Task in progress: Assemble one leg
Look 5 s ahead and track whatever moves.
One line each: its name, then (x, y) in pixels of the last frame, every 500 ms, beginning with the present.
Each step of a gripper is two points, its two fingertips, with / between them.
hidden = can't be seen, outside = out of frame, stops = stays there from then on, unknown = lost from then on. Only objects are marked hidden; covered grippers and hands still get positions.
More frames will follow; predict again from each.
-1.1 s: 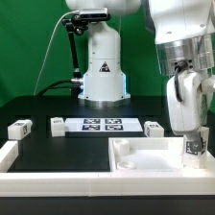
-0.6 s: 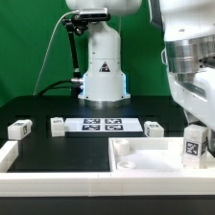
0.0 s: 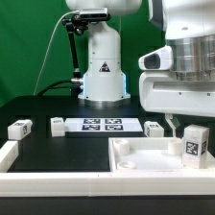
gripper: (184, 138)/outside (176, 139)/outside (184, 140)/(203, 141) (185, 140)/(202, 142) (188, 138)/(197, 143) (195, 137)/(192, 143) (195, 136)/(192, 143) (196, 133)/(193, 147) (184, 132)/(208, 144) (173, 136)/(213, 140) (174, 137)/(210, 138)

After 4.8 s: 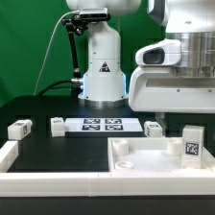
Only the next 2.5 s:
gripper: (172, 137)/(213, 138) (182, 137)/(202, 138) (183, 137)/(202, 139) (186, 136)/(199, 141) (193, 135)/(196, 141) (195, 135)/(193, 140)

